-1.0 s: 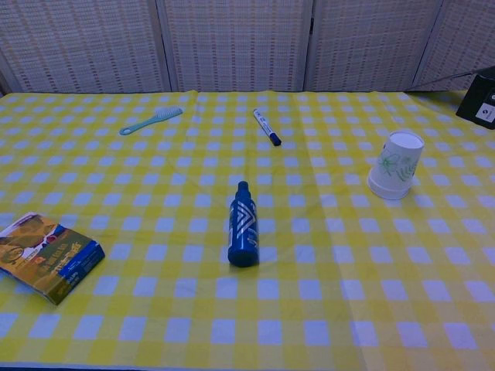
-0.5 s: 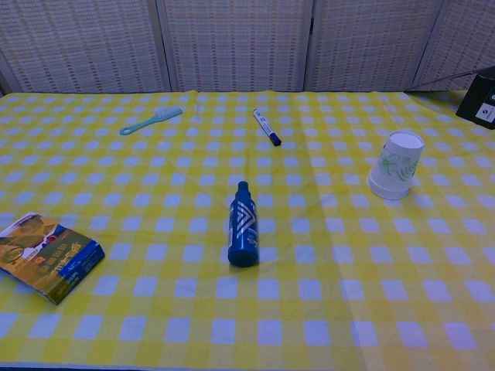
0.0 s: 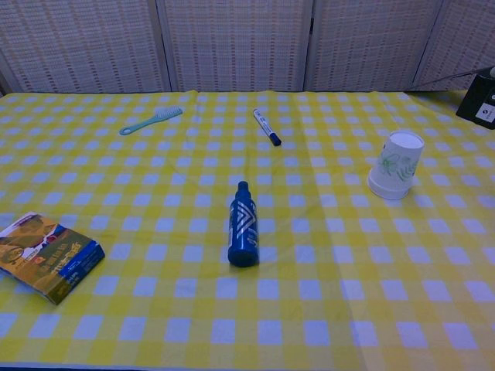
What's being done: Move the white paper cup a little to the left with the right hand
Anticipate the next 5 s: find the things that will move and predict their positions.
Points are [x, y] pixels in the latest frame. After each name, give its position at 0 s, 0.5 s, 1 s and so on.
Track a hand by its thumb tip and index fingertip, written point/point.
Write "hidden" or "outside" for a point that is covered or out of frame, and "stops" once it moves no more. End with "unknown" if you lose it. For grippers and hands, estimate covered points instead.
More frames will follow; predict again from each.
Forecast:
white paper cup with green leaf print: [396, 162] [396, 162] [396, 162] [396, 162] [396, 162] [396, 161] [398, 151] [397, 87] [357, 117] [323, 163] [327, 172]
right robot hand: outside [436, 129]/[401, 89] [426, 145]/[397, 113] [421, 149]/[395, 121] [416, 152]/[393, 128] [409, 148]/[394, 132] [411, 137]/[394, 121] [418, 68]/[399, 49] [373, 100]/[356, 83] [329, 150]/[317, 134] [336, 162]/[316, 127]

